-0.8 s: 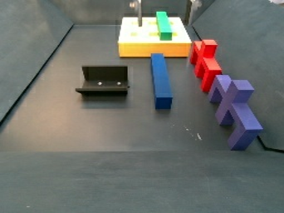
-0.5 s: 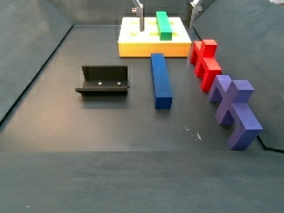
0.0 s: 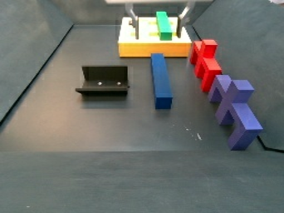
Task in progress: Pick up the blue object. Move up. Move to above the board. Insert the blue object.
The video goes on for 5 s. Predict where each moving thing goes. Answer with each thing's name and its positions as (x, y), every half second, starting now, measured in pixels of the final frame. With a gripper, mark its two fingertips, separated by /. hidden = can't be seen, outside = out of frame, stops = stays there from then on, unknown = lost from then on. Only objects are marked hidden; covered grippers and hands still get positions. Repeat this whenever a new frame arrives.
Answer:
long blue block: (161, 80) (161, 80) (161, 80) (161, 80) (161, 79) (162, 78) (162, 79) (164, 71) (166, 58) hidden hidden
gripper: (138, 36)/(176, 35) (138, 55)/(171, 55) (141, 70)/(171, 71) (142, 76)/(171, 76) (152, 75)/(165, 75) (153, 75)/(166, 75) (154, 77)/(168, 77) (153, 69)/(167, 69) (159, 26)/(176, 27) outside outside

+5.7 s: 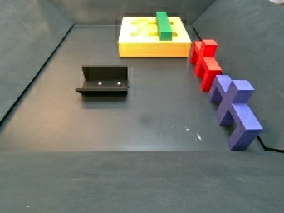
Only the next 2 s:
long blue block: hidden hidden (159, 0) (150, 10) (141, 19)
gripper: outside outside outside (142, 3)/(153, 4) (134, 17)/(145, 17)

